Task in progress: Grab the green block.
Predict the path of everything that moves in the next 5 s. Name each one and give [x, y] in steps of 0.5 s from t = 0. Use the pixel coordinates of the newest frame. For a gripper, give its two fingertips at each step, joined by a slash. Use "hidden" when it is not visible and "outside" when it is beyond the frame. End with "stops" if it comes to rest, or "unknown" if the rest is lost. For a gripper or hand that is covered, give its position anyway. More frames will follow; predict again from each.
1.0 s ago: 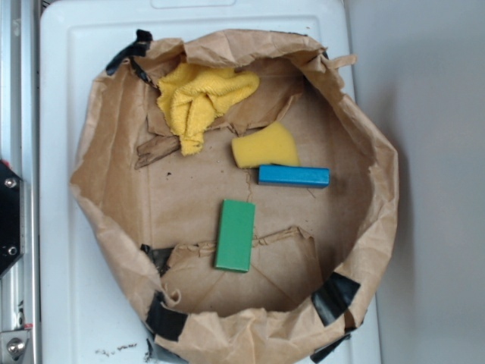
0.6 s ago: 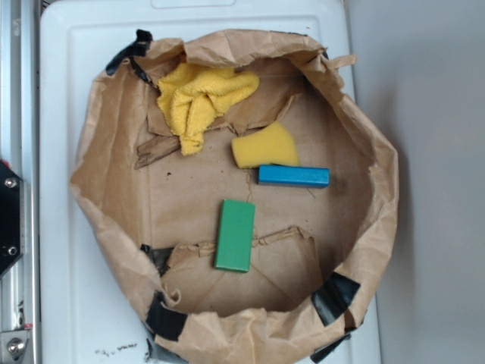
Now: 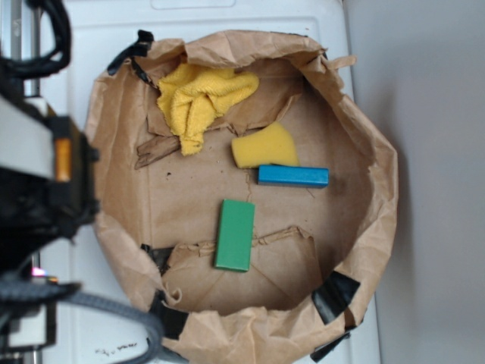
robot gripper: outside [109, 251]/[118, 168] [282, 241]/[297, 157] [257, 233]/[295, 173] [208, 224]/[280, 201] [203, 234]/[273, 215] [197, 244]/[265, 229] [200, 245]/[268, 229] [214, 249]/[284, 226] [204, 241]/[268, 227] [211, 240]/[259, 232]

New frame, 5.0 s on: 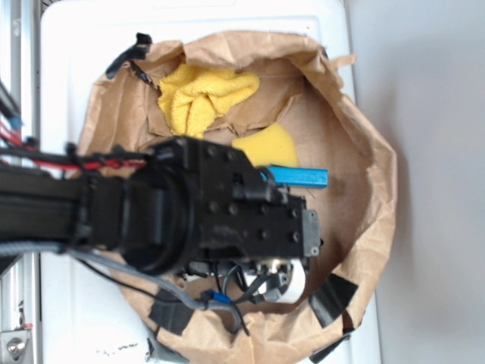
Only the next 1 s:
robot gripper: [211, 240]/[259, 232] [209, 230]/[255, 219] [207, 219]/[250, 206]

